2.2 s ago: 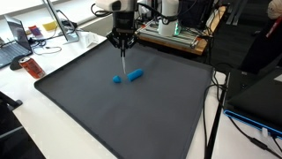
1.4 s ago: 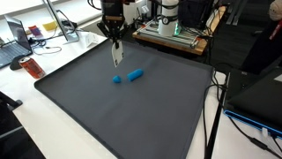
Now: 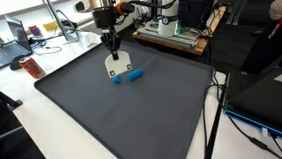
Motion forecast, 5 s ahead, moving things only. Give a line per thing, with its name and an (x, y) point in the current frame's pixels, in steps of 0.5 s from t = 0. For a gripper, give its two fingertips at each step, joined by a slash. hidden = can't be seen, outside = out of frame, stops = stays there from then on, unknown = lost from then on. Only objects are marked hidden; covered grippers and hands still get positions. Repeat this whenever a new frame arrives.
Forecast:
white dough scraper: (119, 64) (121, 65) (122, 69) (121, 75) (121, 79) (124, 81) (128, 82) (129, 79) (126, 72) (122, 65) (118, 57)
gripper: (116, 59)/(116, 60) (118, 61)/(118, 61) (119, 65)/(119, 65) (117, 71)/(117, 71) (118, 75)/(118, 75) (120, 77)/(120, 77) (125, 77)/(125, 77) (126, 76)/(126, 76) (124, 68)/(124, 68) (119, 61)/(119, 61) (118, 52)/(118, 53)

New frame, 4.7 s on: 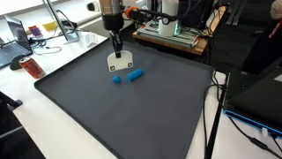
white dough scraper: (120, 61) (117, 53) (113, 48) (109, 48) (105, 49) (109, 54) (116, 59) (120, 62) (119, 64) (117, 65) (120, 64)
gripper: (118, 57)/(118, 57) (116, 48)/(116, 48) (108, 42)/(108, 43) (102, 43)/(102, 43) (100, 45)/(100, 45) (104, 51)/(104, 51) (113, 57)/(113, 57) (118, 60)/(118, 60) (118, 60)/(118, 61) (116, 62)/(116, 62) (115, 62)/(115, 63)

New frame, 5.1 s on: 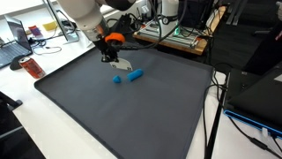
white dough scraper: (121, 64) (126, 52) (131, 47) (133, 48) (133, 50) (132, 59) (132, 66) (131, 69) (131, 70) stops
gripper: (117, 61)/(116, 61) (123, 48)/(123, 49) (128, 43)/(128, 43) (130, 44)/(130, 44) (130, 46)/(130, 47) (131, 55)/(131, 56) (129, 63)/(129, 64) (129, 65)/(129, 65) (129, 67)/(128, 67) stops

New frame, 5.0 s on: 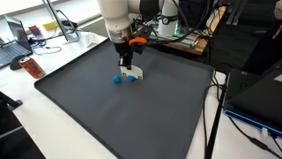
white dough scraper: (132, 72) (132, 72) (133, 73) (134, 74) (139, 75) (143, 76) (148, 77) (150, 73) (148, 65) (138, 59) (130, 63)
small blue dough piece: (131, 79) (132, 79) (132, 79) (132, 79) (133, 80) (135, 83) stops
gripper: (129, 68)/(129, 69) (130, 69)/(129, 69) (130, 70)/(130, 70) (131, 70)/(131, 71) (137, 72)/(137, 72) (143, 73)/(143, 74) (146, 73)/(146, 74) (149, 69)/(149, 70) (146, 61)/(146, 62) (134, 51)/(134, 52) (122, 53)/(121, 53)

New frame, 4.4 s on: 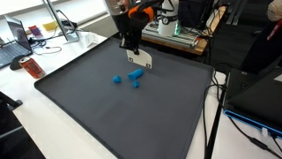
white dough scraper: (139, 58) (131, 62) (123, 66) (120, 68) (119, 71) (118, 74) (121, 73) (122, 70) (124, 68) (125, 65) (123, 67)
gripper: (137, 53)/(136, 54) (123, 51)/(123, 52) (118, 60)/(117, 60) (116, 63)/(115, 64) (116, 65)/(115, 66) (114, 69)/(114, 69) (118, 67)/(117, 68) (124, 65)/(124, 66) (126, 61)/(126, 61) (122, 60)/(122, 61) (120, 62)/(120, 62)

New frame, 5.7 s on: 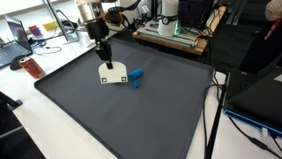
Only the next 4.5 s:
white dough scraper: (113, 73) (115, 75) (118, 77) (120, 78) (120, 78) (123, 75) (126, 68) (128, 63) (131, 61) (131, 56)
gripper: (111, 68)/(111, 68) (113, 71)/(113, 71) (116, 72)/(116, 73) (119, 73)/(119, 74) (119, 73)/(119, 74) (122, 70)/(122, 71) (125, 64)/(125, 64) (127, 58)/(127, 59) (130, 57)/(130, 57) (131, 52)/(130, 53)

